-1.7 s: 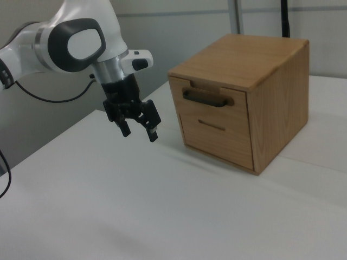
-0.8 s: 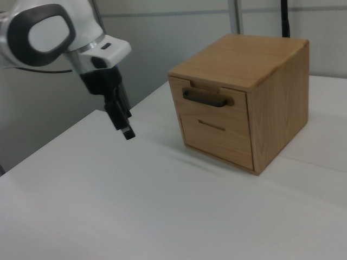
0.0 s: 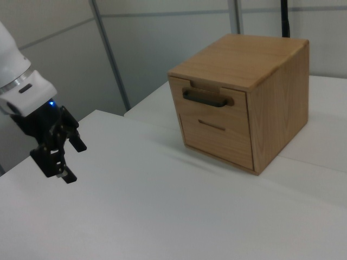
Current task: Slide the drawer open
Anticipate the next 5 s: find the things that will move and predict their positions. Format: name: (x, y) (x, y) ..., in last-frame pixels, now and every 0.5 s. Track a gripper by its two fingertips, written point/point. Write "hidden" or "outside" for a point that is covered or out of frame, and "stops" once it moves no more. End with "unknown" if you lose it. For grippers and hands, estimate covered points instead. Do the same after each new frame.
gripper: (74, 179)/(84, 151) (54, 199)/(75, 166) (78, 187)/(99, 155) (127, 159)/(139, 129) (164, 135)/(172, 105) (190, 123)/(197, 96) (201, 121)/(206, 94) (205, 115)/(206, 100) (206, 108)/(206, 101) (206, 106)/(206, 103) (207, 113)/(208, 96)

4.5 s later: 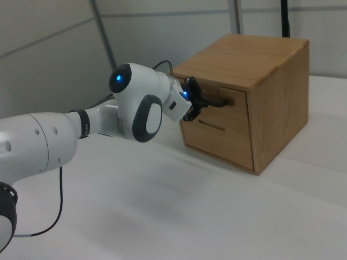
wooden drawer with black handle: (217, 101) (217, 101) (216, 102) (215, 103) (212, 106) (203, 113) (195, 120) (190, 124) (185, 127) (182, 130) (182, 130)
gripper: (206, 106)/(206, 103) (207, 113)/(208, 96) (207, 123)/(207, 99) (207, 110)/(207, 101) (205, 111)/(205, 104) (190, 122)/(191, 115) (174, 135)/(176, 128) (164, 149)/(167, 143) (156, 150)/(159, 145) (156, 127)/(159, 121) (143, 110)/(148, 90)

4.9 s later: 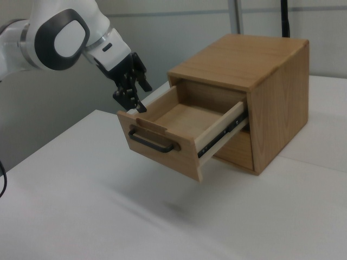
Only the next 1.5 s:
gripper: (145, 111)/(150, 93) (139, 111)/(133, 92) (141, 123)/(123, 114) (149, 127)/(128, 121)

